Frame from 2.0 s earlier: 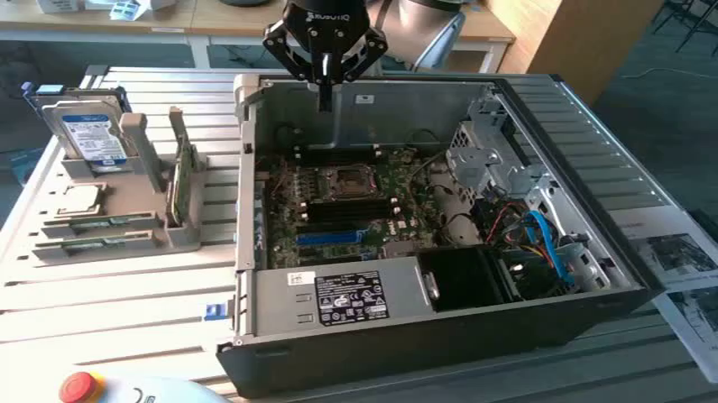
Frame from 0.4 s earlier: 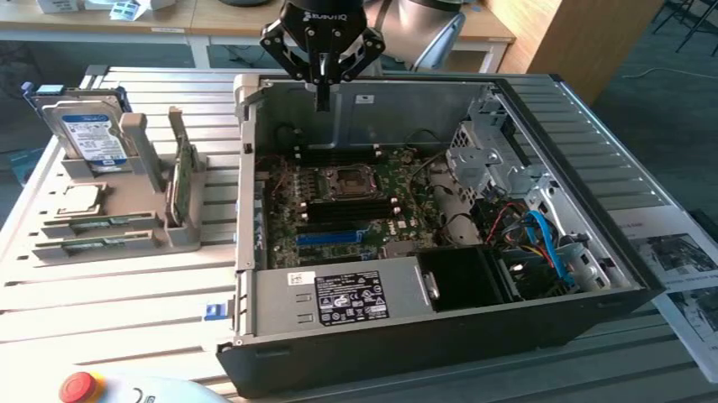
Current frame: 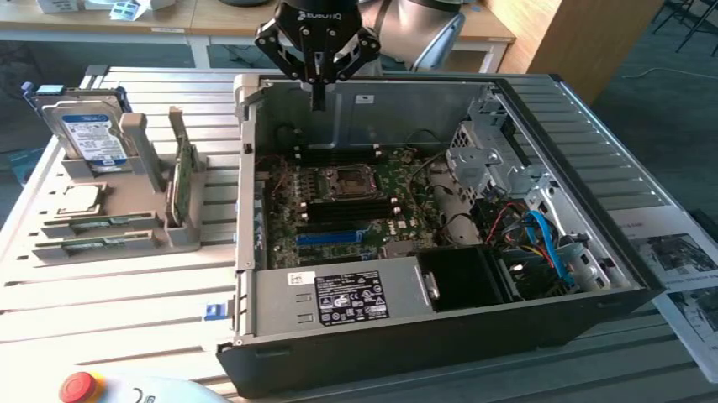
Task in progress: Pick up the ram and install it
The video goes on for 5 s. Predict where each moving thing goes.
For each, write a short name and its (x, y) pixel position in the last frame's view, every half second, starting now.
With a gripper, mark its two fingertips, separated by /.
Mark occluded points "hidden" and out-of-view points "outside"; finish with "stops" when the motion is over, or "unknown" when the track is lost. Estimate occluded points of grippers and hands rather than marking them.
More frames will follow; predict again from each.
gripper: (318, 106)/(318, 106) (311, 105)/(311, 105) (303, 104)/(303, 104) (297, 104)/(297, 104) (290, 103)/(290, 103) (281, 103)/(281, 103) (272, 101)/(272, 101) (264, 100)/(264, 100) (256, 100)/(255, 100) (248, 100)/(248, 100) (242, 100)/(242, 100)

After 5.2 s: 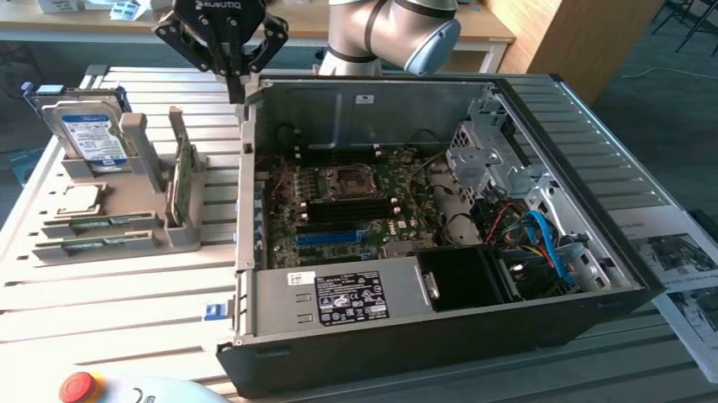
gripper: (239, 99)/(239, 99) (231, 98)/(231, 98) (224, 98)/(224, 98) (216, 97)/(216, 97) (209, 97)/(209, 97) (204, 97)/(204, 97) (196, 96)/(196, 96) (187, 96)/(186, 96) (176, 95)/(176, 95) (167, 95)/(166, 95) (157, 94)/(157, 94)

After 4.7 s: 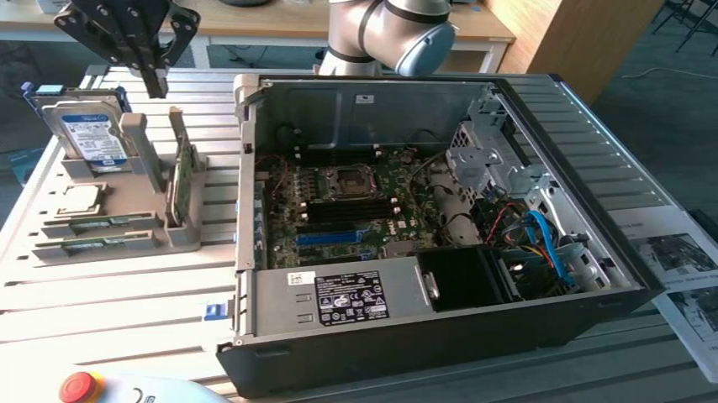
gripper: (163, 94)/(163, 94) (153, 94)/(153, 94) (144, 94)/(144, 94) (134, 93)/(134, 93) (125, 93)/(124, 93) (115, 93)/(115, 93) (105, 92)/(105, 92) (94, 92)/(94, 92) (83, 92)/(83, 92) (73, 92)/(73, 92) (69, 92)/(68, 92)

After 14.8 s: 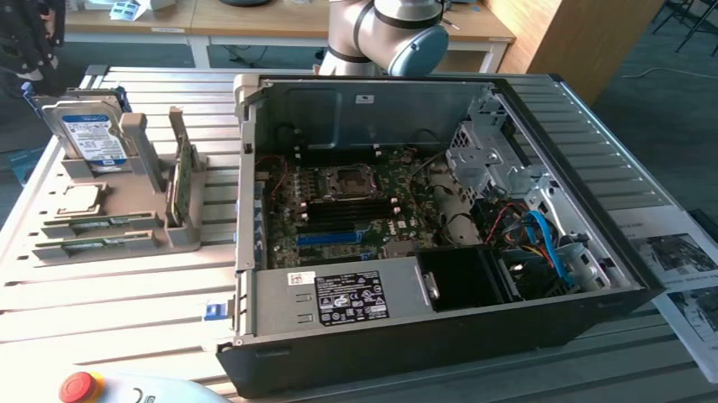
gripper: (58, 95)/(58, 95) (57, 95)/(57, 95) (57, 96)/(57, 96) (56, 96)/(56, 96) (56, 97)/(56, 97) (56, 97)/(56, 97) (56, 97)/(56, 97) (55, 98)/(55, 99) (52, 102)/(52, 103) (50, 107)/(50, 107) (48, 111)/(48, 111)

